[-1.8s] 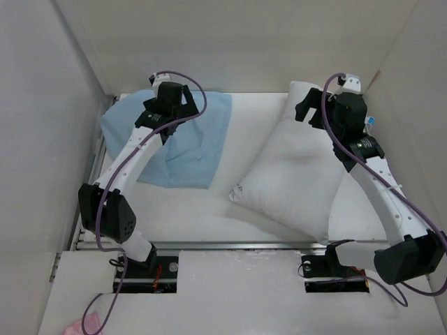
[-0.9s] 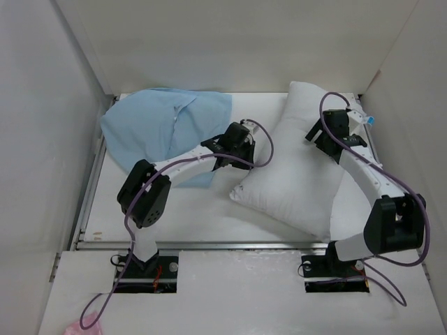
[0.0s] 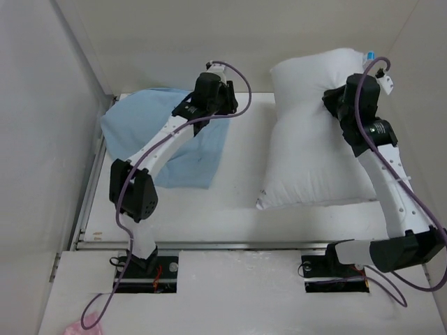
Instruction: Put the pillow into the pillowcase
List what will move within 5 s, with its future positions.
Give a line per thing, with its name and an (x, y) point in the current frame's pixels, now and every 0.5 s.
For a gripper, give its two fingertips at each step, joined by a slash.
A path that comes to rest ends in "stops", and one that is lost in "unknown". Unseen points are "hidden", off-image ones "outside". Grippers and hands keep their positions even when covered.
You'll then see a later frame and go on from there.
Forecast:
white pillow: (321, 133) (295, 137) (280, 140) (286, 143) (292, 147) (292, 146) (294, 144) (297, 144) (305, 148) (308, 152) (293, 156)
robot's left gripper: (229, 104)/(237, 104) (201, 124)/(227, 122) (214, 160)/(239, 159) (236, 150)/(238, 150) (226, 111)/(247, 111) (158, 127)/(182, 116) (160, 126)/(182, 119) (159, 122)/(181, 118) (166, 119)/(173, 118) (172, 119)/(174, 119) (184, 100)/(185, 99)
robot's right gripper: (328, 91)/(328, 91) (282, 101)/(298, 119) (306, 80)/(325, 93) (315, 113)/(316, 113) (304, 124)/(327, 132) (226, 127)/(246, 116) (239, 129)/(239, 129) (241, 129)/(241, 129) (249, 132)/(249, 132) (257, 139)/(257, 139) (234, 144)/(234, 144)

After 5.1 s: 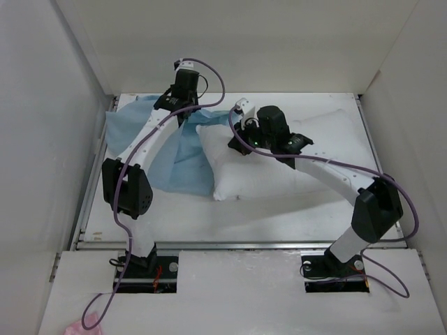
white pillow: (288, 155) (273, 146) (268, 139) (273, 136) (279, 136) (284, 137) (286, 138) (286, 138) (285, 141) (282, 143) (281, 143)
light blue pillowcase: (171, 144) (173, 145) (176, 140) (180, 134) (184, 130) (188, 129) (192, 127) (191, 132) (187, 141) (184, 147) (184, 149)
robot's left gripper: (189, 104)/(191, 104) (195, 108)/(197, 108) (192, 108)/(194, 108) (183, 139)/(199, 137) (185, 159)/(209, 155) (185, 150)/(190, 149) (190, 136)/(191, 136) (225, 150)/(227, 150) (217, 173)/(244, 175) (171, 127)/(198, 118) (193, 121)/(211, 120)
robot's right gripper: (228, 144)/(228, 144) (208, 127)/(208, 127) (213, 105)/(213, 105) (223, 98)/(223, 98) (226, 99)/(226, 99) (233, 99)/(233, 99) (234, 104)/(234, 104) (235, 92)/(235, 92) (218, 116)/(222, 117) (240, 98)/(258, 97) (232, 105)/(249, 98)

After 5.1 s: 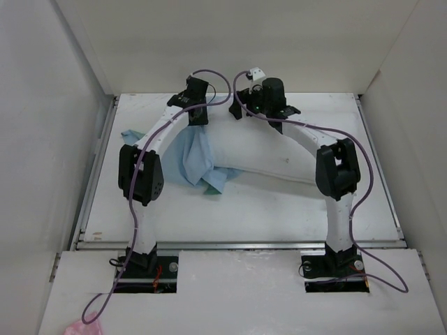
white pillow: (281, 143) (283, 148) (277, 150) (280, 148) (283, 145) (283, 146) (284, 146) (269, 141) (265, 143) (262, 150) (262, 150)
light blue pillowcase: (184, 149) (186, 150) (187, 153) (188, 145) (189, 145) (189, 145) (191, 143) (192, 133) (193, 139) (197, 148) (197, 148)
robot's left gripper: (197, 123)/(203, 123) (207, 108)/(208, 107) (229, 113)/(231, 113) (227, 143)/(229, 143) (206, 159)/(234, 155) (186, 206)/(211, 197) (204, 193)/(206, 192) (246, 180)/(247, 180) (248, 192)/(256, 193) (229, 152)/(258, 155) (206, 100)/(232, 101)
robot's right gripper: (229, 109)/(245, 102) (238, 118)/(238, 118) (219, 122)/(219, 122) (237, 106)/(237, 106) (252, 96)/(271, 94) (228, 159)/(242, 141) (233, 144)/(233, 144) (229, 109)/(229, 109) (217, 115)/(225, 115) (243, 109)/(262, 105) (260, 110)/(277, 104)

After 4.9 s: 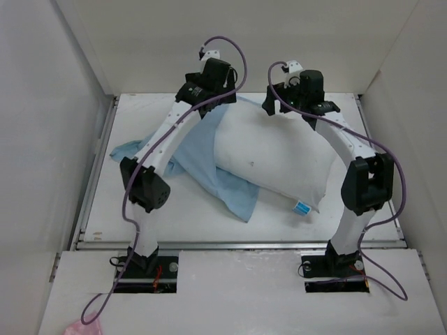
white pillow: (262, 150) (262, 150) (256, 160) (244, 164) (249, 164) (253, 164) (257, 162) (257, 160) (258, 155) (253, 148) (236, 137)
light blue pillowcase: (197, 148) (197, 148) (190, 148) (186, 139) (202, 129) (207, 130) (212, 131) (212, 129) (214, 126) (214, 121) (202, 115)
robot's left gripper: (202, 98)/(229, 96) (213, 107)/(226, 110) (218, 108)/(220, 108) (246, 104)/(247, 105) (264, 147)/(266, 148) (260, 147)/(266, 149) (217, 144)/(245, 145) (179, 196)/(203, 188) (187, 191)/(211, 184) (219, 184)/(221, 184) (234, 182)/(235, 183)
robot's right gripper: (262, 105)/(280, 99) (261, 116)/(261, 116) (257, 121)/(257, 121) (236, 128)/(236, 128) (254, 117)/(254, 117) (258, 114)/(266, 118) (276, 116)/(297, 118) (229, 174)/(246, 160) (243, 152)/(243, 152) (238, 142)/(238, 142) (233, 107)/(233, 107)

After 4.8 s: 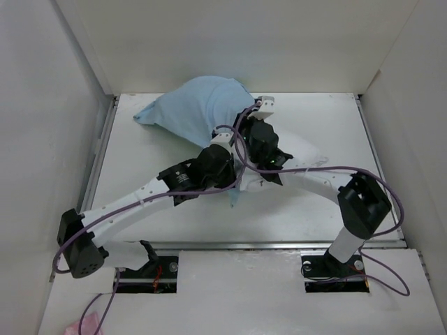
white pillow: (244, 137) (222, 137) (210, 152) (212, 155) (203, 154) (201, 150) (197, 144) (197, 141) (215, 137) (244, 134) (247, 138)
light blue pillowcase: (206, 117) (194, 112) (181, 125) (182, 127) (192, 125) (204, 122) (203, 122) (203, 120) (225, 124) (262, 134) (265, 137)
robot's left gripper: (238, 179)/(239, 179) (229, 188)/(230, 188) (212, 184)/(239, 185) (192, 164)/(218, 156) (179, 157)/(205, 151) (202, 154)/(232, 155) (211, 166)/(217, 167) (213, 153)/(215, 153) (224, 132)/(227, 132) (239, 133)/(242, 133) (206, 149)/(234, 147)
robot's right gripper: (235, 111)/(235, 111) (231, 107)/(231, 107) (209, 120)/(229, 115) (240, 130)/(256, 130) (214, 166)/(227, 158) (260, 131)/(276, 133) (266, 138)/(281, 141) (234, 142)/(248, 139) (244, 149)/(244, 149) (257, 171)/(257, 171) (269, 156)/(289, 152)

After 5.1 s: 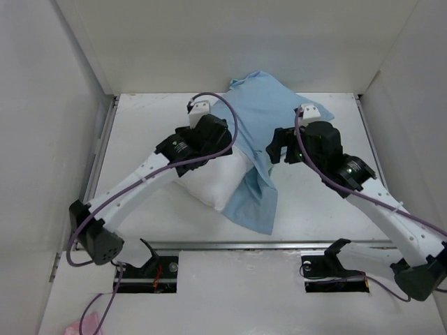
white pillow: (248, 140) (248, 140) (251, 136) (255, 133) (276, 132) (295, 147) (295, 150) (295, 150) (267, 144) (259, 142) (260, 142)
light blue pillowcase: (265, 138) (265, 138) (269, 135) (273, 131) (289, 136) (309, 152) (311, 154) (311, 154) (270, 138) (257, 134) (256, 134)
robot's left gripper: (197, 150)/(226, 146) (196, 169)/(214, 165) (216, 162)/(222, 162) (223, 157)/(227, 157) (240, 133)/(242, 132) (235, 144)/(248, 143) (212, 132)/(239, 127) (230, 132)/(232, 132) (237, 167)/(240, 167) (194, 169)/(220, 161) (179, 186)/(204, 177)
robot's right gripper: (266, 148)/(287, 144) (235, 156)/(253, 146) (257, 168)/(273, 163) (266, 163)/(266, 163) (235, 150)/(235, 150) (231, 165)/(246, 155) (275, 140)/(299, 141) (280, 146)/(302, 151) (269, 132)/(291, 131) (246, 160)/(269, 150) (241, 181)/(248, 178)

